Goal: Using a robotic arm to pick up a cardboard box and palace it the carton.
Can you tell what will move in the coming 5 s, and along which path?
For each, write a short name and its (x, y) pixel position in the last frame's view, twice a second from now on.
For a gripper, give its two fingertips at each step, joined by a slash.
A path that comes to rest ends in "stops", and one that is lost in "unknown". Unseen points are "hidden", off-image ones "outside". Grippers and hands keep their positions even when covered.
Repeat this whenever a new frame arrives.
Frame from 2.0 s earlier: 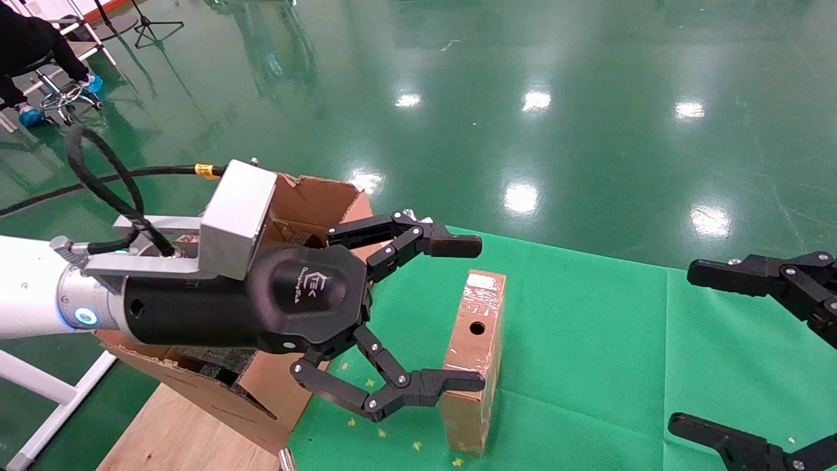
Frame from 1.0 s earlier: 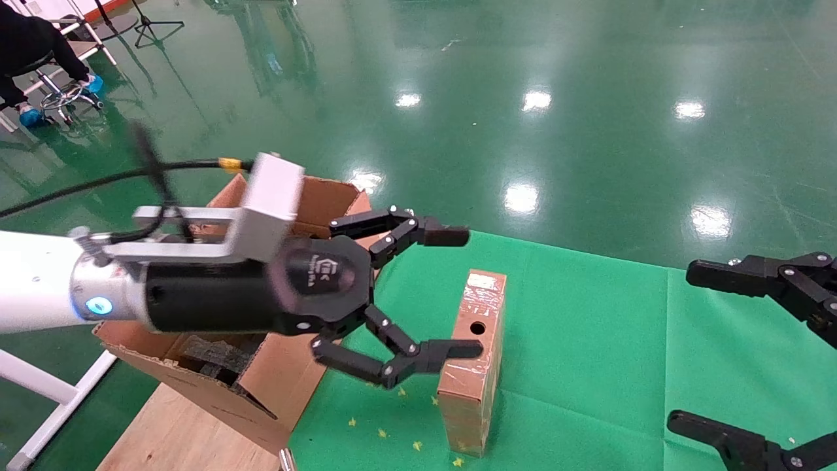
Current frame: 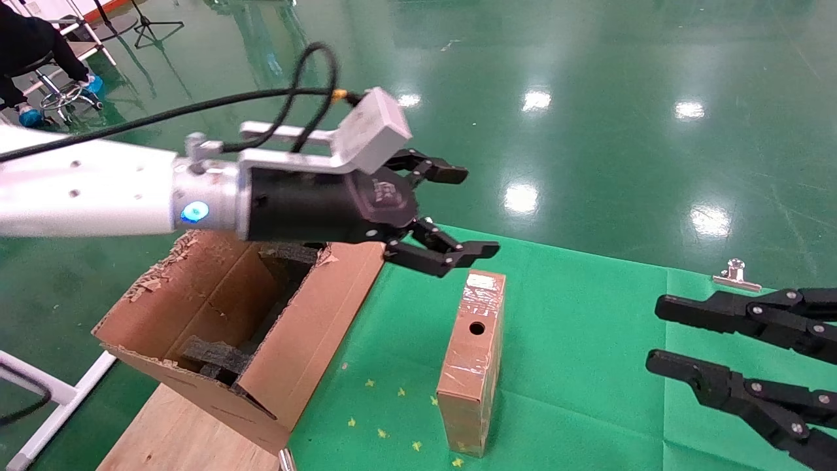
small taped cardboard box: (472, 362) (472, 362) (472, 362) (472, 362) (473, 362) (473, 362) (434, 298) (384, 217) (321, 159) (205, 192) (211, 235)
robot's left gripper: (484, 262)/(466, 199) (483, 286)/(451, 242) (500, 320)/(453, 285) (513, 349)/(464, 312) (519, 354)/(471, 315) (518, 352)/(473, 316) (512, 347)/(480, 322) (455, 252)/(442, 242) (294, 108)/(284, 99) (206, 164)/(199, 155) (205, 218)/(197, 211)
robot's right gripper: (768, 417)/(777, 354) (765, 391)/(768, 374) (765, 386)/(766, 379) (765, 386)/(766, 379) (765, 386)/(766, 378) (765, 396)/(769, 369) (774, 433)/(785, 344) (793, 469)/(808, 327) outside/(817, 322) stops

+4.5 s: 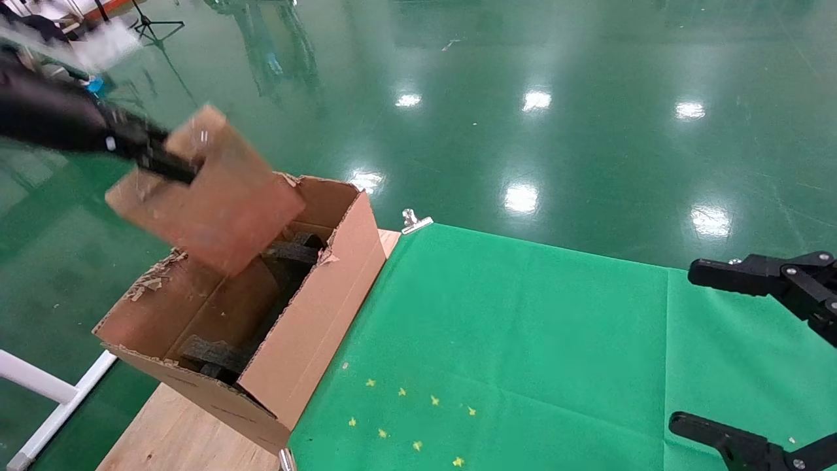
small taped cardboard box: (205, 192) (211, 235) (216, 277) (214, 289) (209, 297) (216, 303) (223, 308) (237, 319) (260, 338) stops
large open carton: (249, 309) (249, 309) (249, 309) (245, 307) (232, 305) (238, 306) (245, 308) stops
robot's left gripper: (206, 164)/(199, 155) (205, 218)/(197, 211) (212, 244)/(203, 238) (206, 255)/(197, 250) (208, 275)/(200, 270) (223, 294)/(215, 289) (232, 289)/(223, 284) (235, 293)/(217, 284) (251, 271)/(222, 253) (297, 243)/(270, 218) (321, 261)/(299, 230)

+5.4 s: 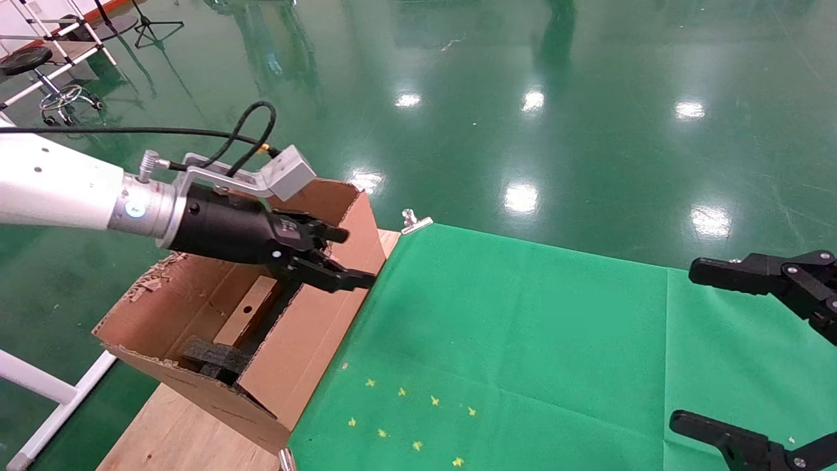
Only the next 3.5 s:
robot's left gripper: (367, 274)/(349, 236) (415, 296)/(404, 244) (449, 330)/(444, 255) (460, 387)/(465, 274) (458, 401)/(466, 278) (459, 396)/(466, 276) stops

